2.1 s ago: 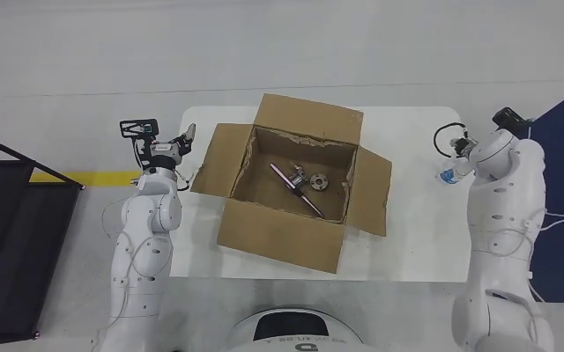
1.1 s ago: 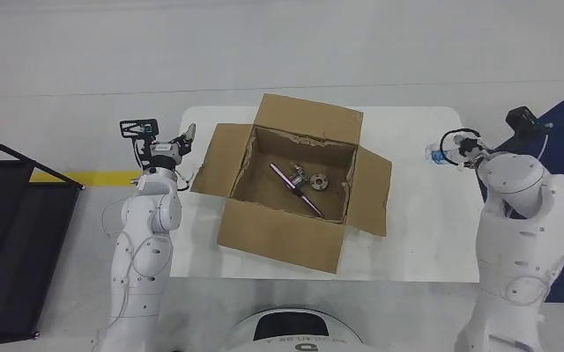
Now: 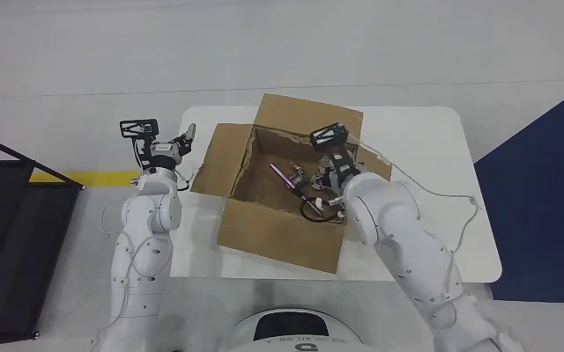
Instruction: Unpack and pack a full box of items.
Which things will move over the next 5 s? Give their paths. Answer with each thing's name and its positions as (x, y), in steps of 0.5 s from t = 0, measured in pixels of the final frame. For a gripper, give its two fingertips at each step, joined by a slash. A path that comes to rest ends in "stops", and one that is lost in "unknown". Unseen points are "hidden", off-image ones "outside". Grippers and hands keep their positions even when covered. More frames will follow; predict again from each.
clear water bottle with blue label: (339, 197) (311, 198) (304, 197) stops
robot's left gripper: (143, 129)/(197, 126) (143, 129)/(197, 126) (143, 129)/(197, 126) (134, 131)/(188, 126) (150, 141)/(197, 148) (177, 132)/(214, 135) (207, 137)/(248, 151) (210, 137)/(250, 151) (215, 139)/(255, 154) stops
robot's right gripper: (319, 168)/(343, 158) (300, 184)/(326, 165) (273, 176)/(323, 147) (330, 160)/(378, 153) (371, 158)/(407, 166) (380, 156)/(409, 167) (380, 156)/(409, 167) (397, 160)/(401, 182) (390, 162)/(382, 188) (418, 144)/(383, 169) (418, 144)/(383, 169)

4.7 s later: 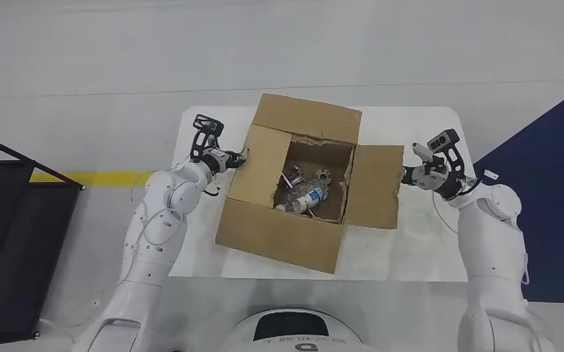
clear packing tape strip: (215, 178) (215, 178) (217, 180) (217, 180) (217, 180) (217, 180) (217, 180) (217, 180) (216, 183) (216, 189) (216, 189)
robot's left gripper: (215, 140)/(255, 154) (215, 140)/(255, 154) (219, 132)/(251, 143) (220, 141)/(250, 147) (218, 140)/(248, 148) (220, 139)/(251, 147) (230, 143)/(262, 153) (226, 146)/(258, 156) (217, 156)/(245, 166) (203, 184)/(227, 208) (219, 199)/(238, 233)
robot's right gripper: (418, 144)/(383, 169) (418, 144)/(383, 169) (417, 144)/(382, 169) (364, 156)/(342, 178) (340, 157)/(334, 180) (346, 155)/(336, 179) (414, 97)/(383, 124) (390, 92)/(352, 123) (372, 114)/(336, 149) (346, 112)/(324, 148) (349, 108)/(325, 145)

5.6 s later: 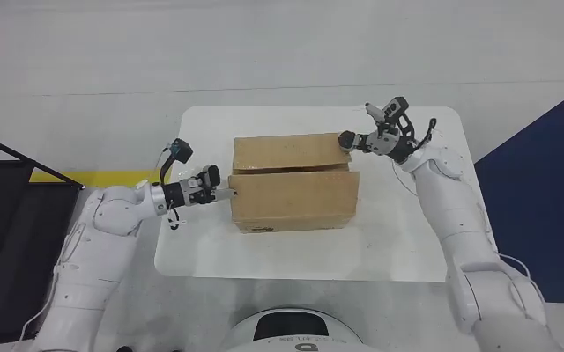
brown cardboard box: (293, 183) (293, 183) (292, 179) (297, 177) (304, 177) (308, 177) stops
clear packing tape strip: (216, 190) (216, 190) (215, 188) (220, 185) (227, 181) (231, 179) stops
robot's left gripper: (218, 171)/(235, 193) (220, 159)/(246, 170) (205, 156)/(233, 161) (204, 157)/(236, 161) (217, 147)/(253, 154) (227, 137)/(264, 146) (228, 137)/(265, 146) (228, 137)/(265, 146) (217, 137)/(253, 144) (211, 154)/(241, 163) (211, 154)/(241, 163)
robot's right gripper: (370, 104)/(339, 138) (379, 147)/(345, 170) (341, 139)/(333, 167) (345, 136)/(337, 163) (362, 134)/(347, 159) (371, 131)/(354, 157) (371, 131)/(354, 157) (371, 131)/(354, 157) (371, 131)/(354, 157) (371, 131)/(354, 157) (356, 134)/(347, 163)

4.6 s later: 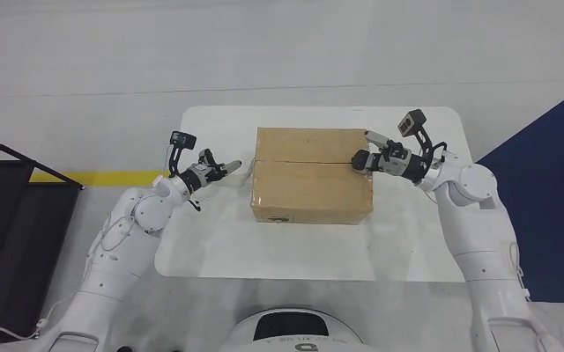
brown cardboard box: (312, 176) (312, 176) (312, 176) (312, 176) (312, 176) (312, 176) (312, 176) (312, 176) (318, 176) (325, 177) (326, 177)
clear packing tape strip: (234, 177) (234, 177) (238, 177) (238, 175) (237, 169) (236, 160) (244, 154) (265, 157) (282, 158) (297, 160) (306, 161)
robot's left gripper: (211, 154)/(241, 163) (211, 154)/(241, 163) (220, 165)/(250, 179) (230, 165)/(257, 179) (228, 157)/(255, 172) (223, 152)/(251, 166) (225, 142)/(256, 161) (244, 140)/(277, 164) (262, 141)/(295, 170) (279, 130)/(314, 163) (296, 131)/(330, 167)
robot's right gripper: (369, 132)/(353, 157) (356, 134)/(347, 163) (356, 134)/(347, 163) (356, 134)/(347, 163) (356, 134)/(347, 163) (354, 126)/(348, 159) (349, 125)/(347, 159) (349, 125)/(347, 159) (349, 125)/(347, 159) (349, 125)/(347, 159) (410, 145)/(384, 169)

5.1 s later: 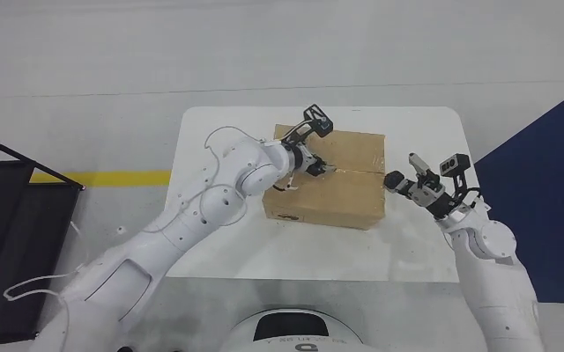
robot's left gripper: (304, 133)/(336, 170) (342, 146)/(375, 183) (367, 123)/(405, 131) (289, 94)/(328, 102) (253, 104)/(292, 107) (245, 108)/(285, 113) (228, 140)/(266, 148) (243, 142)/(281, 159) (251, 138)/(289, 159) stops
robot's right gripper: (415, 153)/(387, 175) (441, 168)/(404, 185) (445, 154)/(408, 173) (431, 140)/(401, 160) (388, 142)/(376, 167) (383, 141)/(373, 167) (383, 141)/(373, 167) (383, 141)/(373, 167) (393, 126)/(383, 148) (382, 120)/(386, 136) (363, 130)/(402, 141)

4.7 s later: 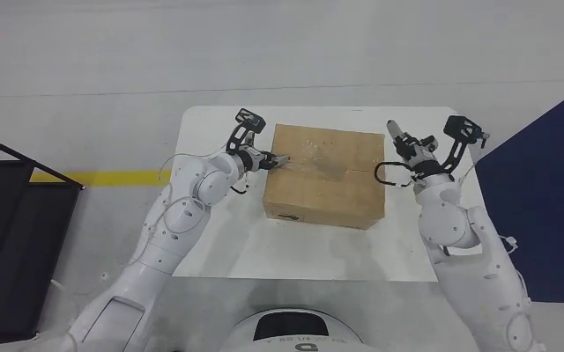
clear packing tape strip: (310, 162) (312, 163) (316, 167) (323, 172) (327, 172) (329, 172) (330, 170) (331, 168) stops
robot's right gripper: (384, 121)/(421, 138) (329, 162)/(381, 148) (322, 177)/(371, 151) (355, 167)/(411, 163) (376, 163)/(410, 170) (386, 175)/(393, 175) (392, 164)/(393, 164) (385, 156)/(385, 155) (388, 149)/(389, 149) (391, 152)/(391, 152) (396, 161)/(396, 161)

